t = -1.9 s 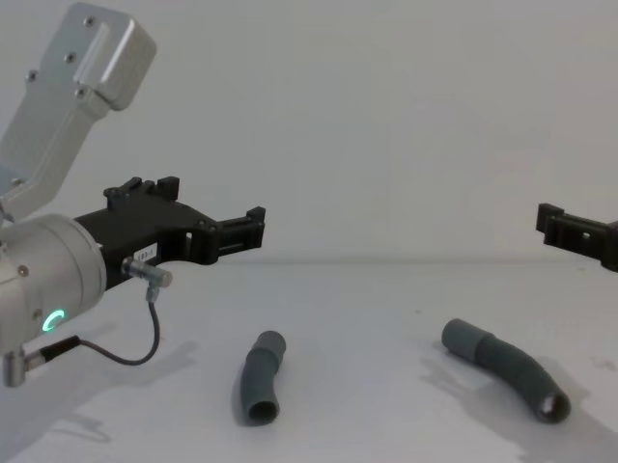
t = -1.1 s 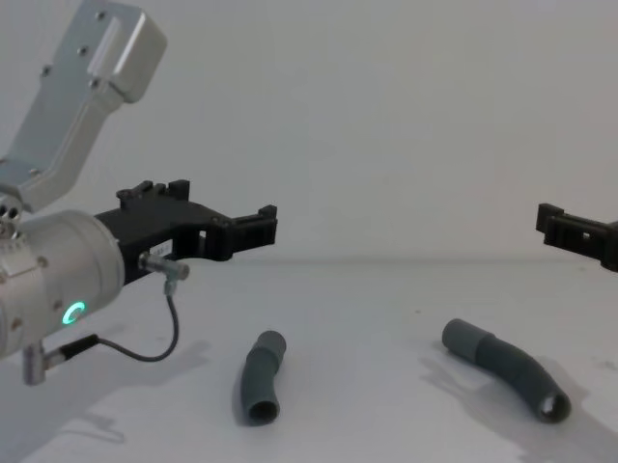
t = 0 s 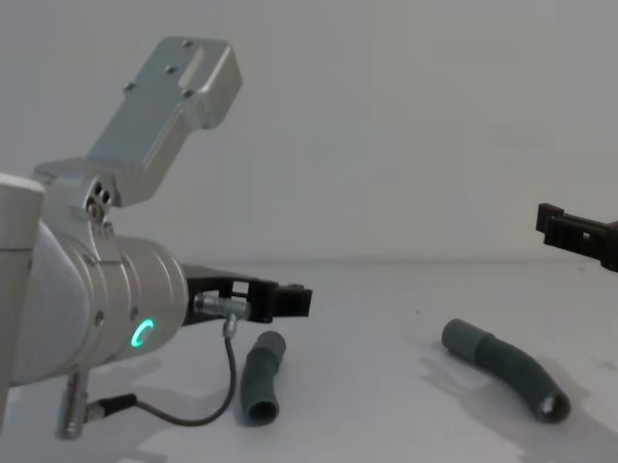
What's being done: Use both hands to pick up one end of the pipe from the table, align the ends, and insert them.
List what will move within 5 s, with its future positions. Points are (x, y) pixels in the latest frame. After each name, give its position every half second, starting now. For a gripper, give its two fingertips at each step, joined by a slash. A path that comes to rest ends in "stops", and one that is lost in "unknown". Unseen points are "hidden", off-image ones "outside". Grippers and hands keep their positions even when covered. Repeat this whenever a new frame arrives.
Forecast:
gray corrugated pipe with white connector: (263, 374) (263, 374) (263, 374) (263, 374) (263, 374) (273, 373) (272, 373) (273, 354) (278, 300) (288, 246) (284, 226)
left gripper: (307, 301)/(209, 280) (313, 323)/(218, 306) (314, 337)/(226, 323) (313, 346)/(233, 333) (312, 355)/(239, 344) (295, 356)/(265, 351) (295, 355)/(266, 350) (297, 338)/(269, 333) (306, 288)/(278, 281) (319, 237)/(291, 227) (317, 218)/(291, 204)
right gripper: (543, 220)/(616, 200) (543, 220)/(616, 200) (543, 220)/(616, 200) (543, 220)/(616, 200) (543, 220)/(616, 200) (543, 220)/(616, 200) (543, 220)/(616, 200) (543, 220)/(616, 200) (541, 220)/(616, 200) (505, 236)/(589, 214) (452, 269)/(543, 242)

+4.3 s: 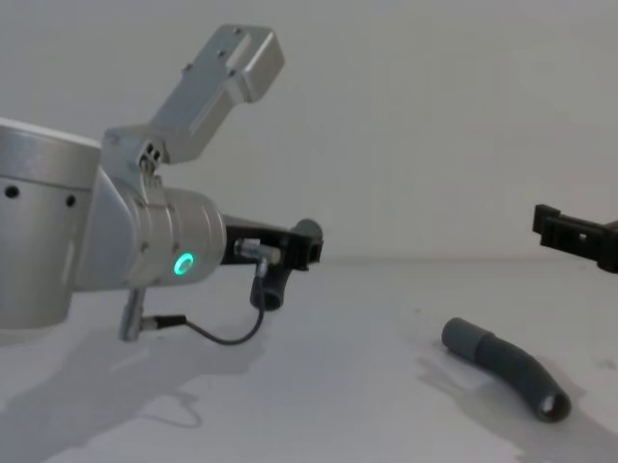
gray corrugated pipe with white connector: (285, 258) (292, 228) (273, 222) (255, 217) (222, 229) (187, 245) (184, 256) (191, 264) (195, 268) stops
gray corrugated pipe with socket: (508, 366) (508, 366) (508, 366) (508, 366) (508, 366) (508, 366) (508, 366) (508, 366) (508, 364) (514, 352) (519, 310)
left gripper: (315, 249)/(287, 240) (324, 219)/(296, 206) (306, 216)/(284, 201) (288, 213)/(271, 195) (254, 225)/(245, 206) (216, 240)/(215, 221) (213, 252)/(213, 232) (220, 259)/(220, 241) (223, 264)/(223, 245) stops
right gripper: (539, 221)/(616, 201) (455, 259)/(547, 233) (448, 284)/(537, 254) (442, 309)/(527, 276) (454, 329)/(535, 294) (471, 347)/(547, 312) (482, 361)/(553, 329) (487, 368)/(540, 344) (495, 365)/(528, 348) (504, 349)/(525, 337) (505, 306)/(525, 291)

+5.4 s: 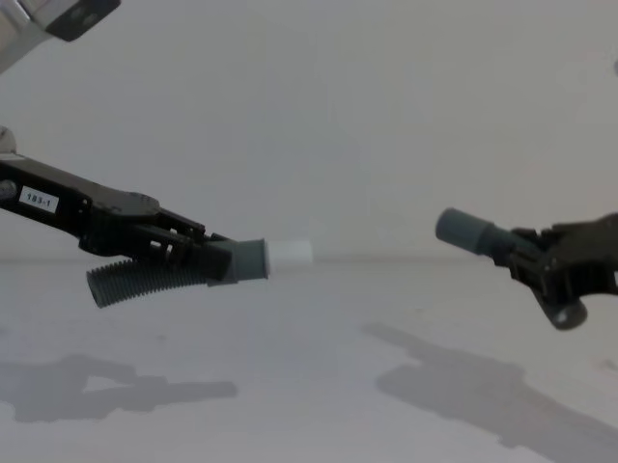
gray corrugated pipe with socket: (515, 259) (481, 222) (443, 215) (419, 231) (415, 246) (421, 260) (424, 270) (425, 274) (422, 275) (418, 274) (413, 271)
right gripper: (498, 256)/(518, 237) (467, 224)/(480, 196) (434, 223)/(443, 185) (412, 245)/(416, 200) (409, 261)/(410, 213) (415, 276)/(414, 229) (419, 286)/(418, 241) (420, 290)/(420, 247) (417, 291)/(418, 249) (413, 291)/(414, 249) (408, 287)/(409, 245)

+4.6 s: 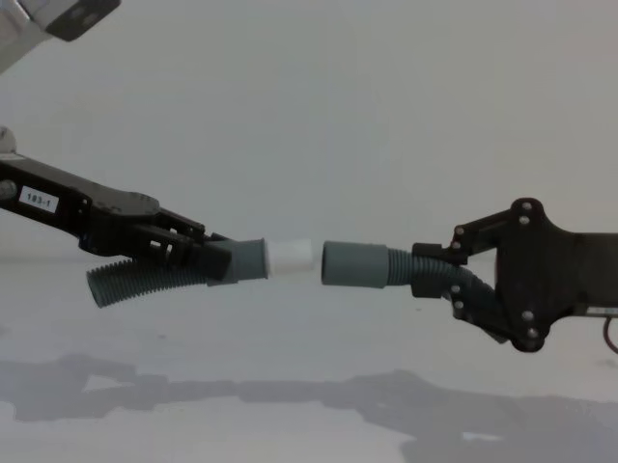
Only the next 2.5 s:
gray corrugated pipe with socket: (417, 274) (412, 270) (407, 265) (395, 269) (382, 286) (377, 291)
right gripper: (412, 290)/(413, 249) (406, 286)/(408, 245) (401, 280)/(403, 238) (389, 283)/(392, 240) (375, 302)/(376, 259) (367, 309)/(368, 266)

